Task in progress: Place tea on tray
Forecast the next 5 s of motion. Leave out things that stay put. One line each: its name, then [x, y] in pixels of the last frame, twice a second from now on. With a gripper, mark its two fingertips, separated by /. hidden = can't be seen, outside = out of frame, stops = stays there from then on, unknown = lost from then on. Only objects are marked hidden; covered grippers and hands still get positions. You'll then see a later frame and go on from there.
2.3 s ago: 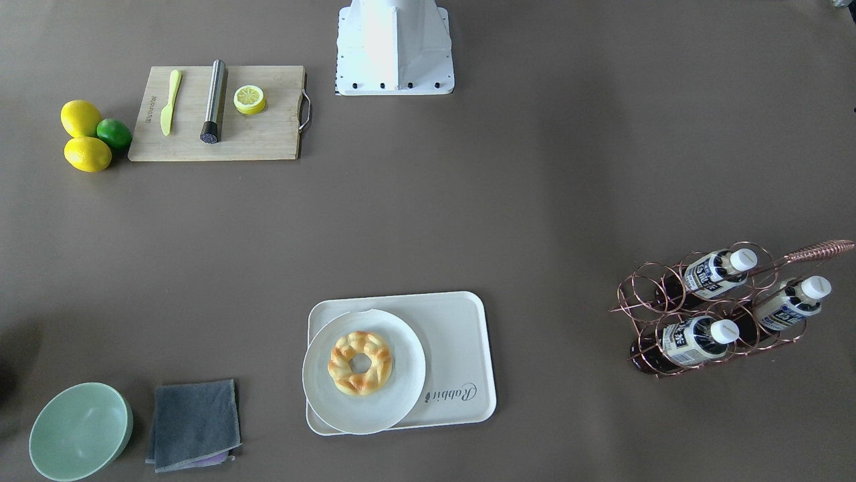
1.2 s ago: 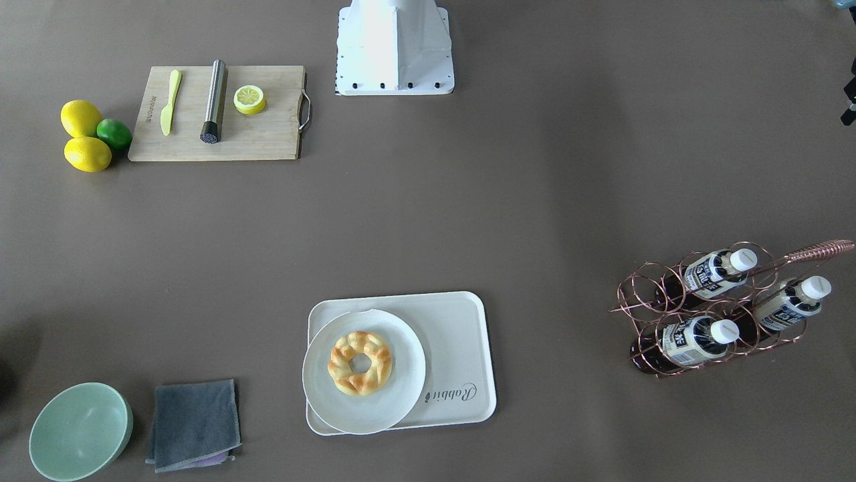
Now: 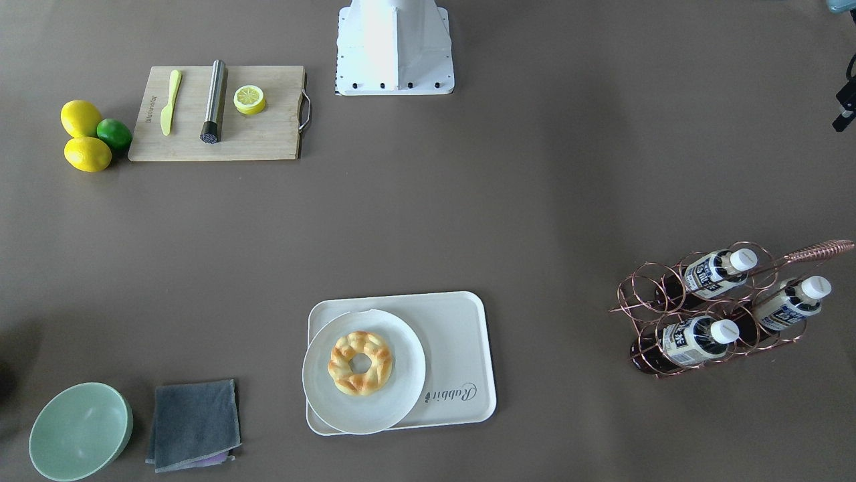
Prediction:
dark tea bottle with white cap: [705, 278] [705, 278] [705, 278] [705, 278] [705, 278] [705, 278] [705, 278] [705, 278] [706, 278] [710, 256] [715, 226]
robot's left gripper: outside/[839, 129] outside/[832, 132] outside/[825, 129] outside/[817, 154] [818, 204]/[761, 200] [778, 237]/[722, 239] [759, 260]/[707, 262] [757, 260]/[714, 262] [753, 263]/[731, 264] [770, 261]/[750, 262] [797, 220]/[775, 220]

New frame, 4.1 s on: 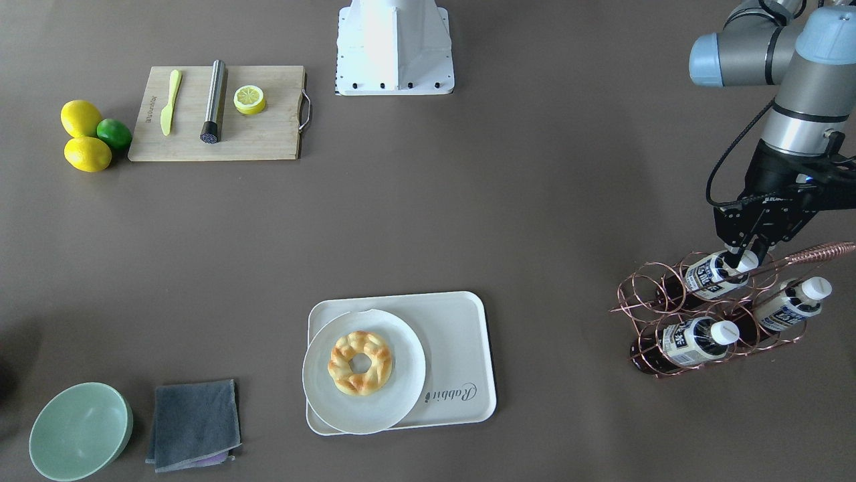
dark tea bottle with white cap: [706, 278] [711, 248] [716, 218] [638, 190] [506, 162] [460, 167] [415, 171] [385, 174] stops
robot's left gripper: [752, 264]/[733, 265] [782, 256]/[762, 257] [796, 202]/[773, 201] [713, 165]/[689, 163] [543, 138]/[519, 135] [419, 152]/[399, 147] [392, 157]/[374, 152] [398, 157]/[369, 149] [411, 153]/[360, 138] [452, 162]/[396, 147] [541, 181]/[482, 163]
robot's right gripper: outside outside outside outside outside outside outside outside [28, 200]/outside [164, 197]/[110, 207] [335, 162]/[283, 164]

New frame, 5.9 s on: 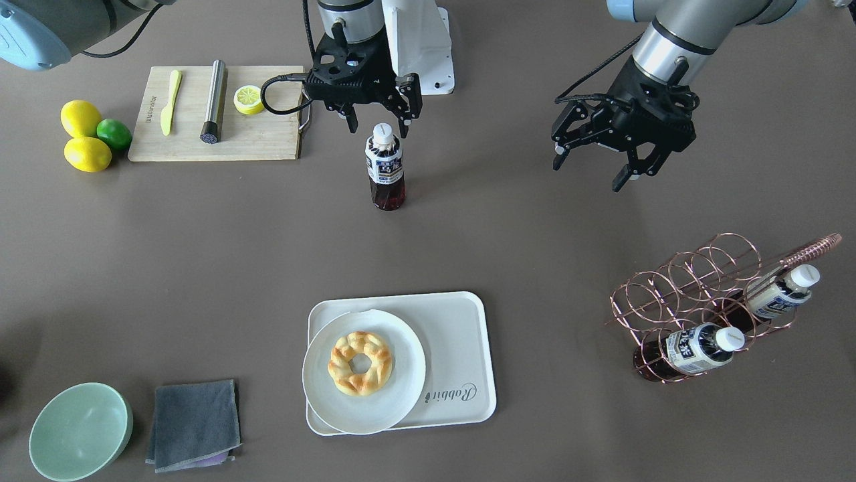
dark tea bottle with white cap: [385, 174] [385, 174] [385, 179] [404, 236] [426, 301] [447, 353] [461, 349] [466, 346] stops
robot's left gripper: [612, 187]/[558, 167] [614, 182]/[559, 162] [617, 182]/[563, 163] [618, 182]/[564, 163] [644, 173]/[591, 156] [660, 173]/[606, 157] [669, 163]/[614, 148] [674, 158]/[619, 143] [674, 157]/[620, 143] [684, 155]/[629, 140] [797, 142]/[732, 125]
robot's right gripper: [404, 138]/[357, 134] [401, 138]/[366, 135] [392, 143]/[373, 142] [399, 187]/[378, 185] [438, 292]/[414, 287] [461, 339]/[437, 333] [478, 341]/[455, 334] [484, 329]/[462, 323] [486, 327]/[454, 317] [455, 303]/[405, 291] [225, 294]/[166, 293]

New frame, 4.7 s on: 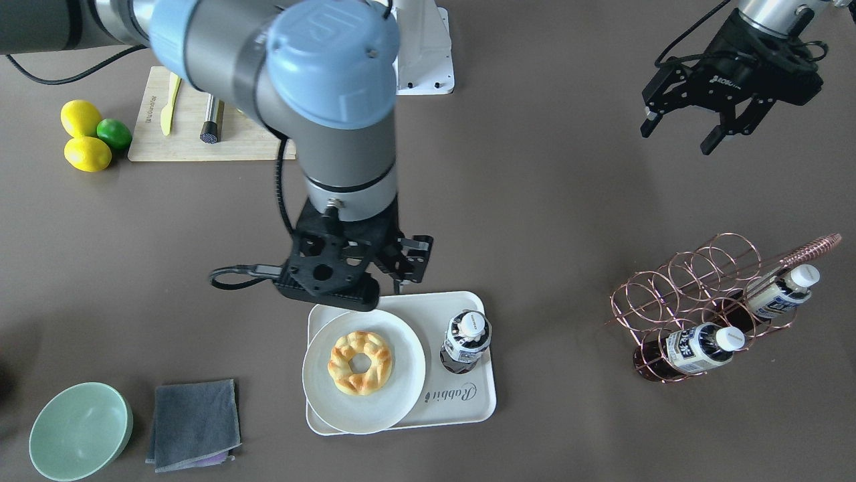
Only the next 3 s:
robot's left gripper: [703, 151]/[647, 135] outside/[801, 117] outside outside outside outside outside
robot's right gripper: [398, 295]/[346, 286] [131, 286]/[61, 290] outside outside outside outside outside

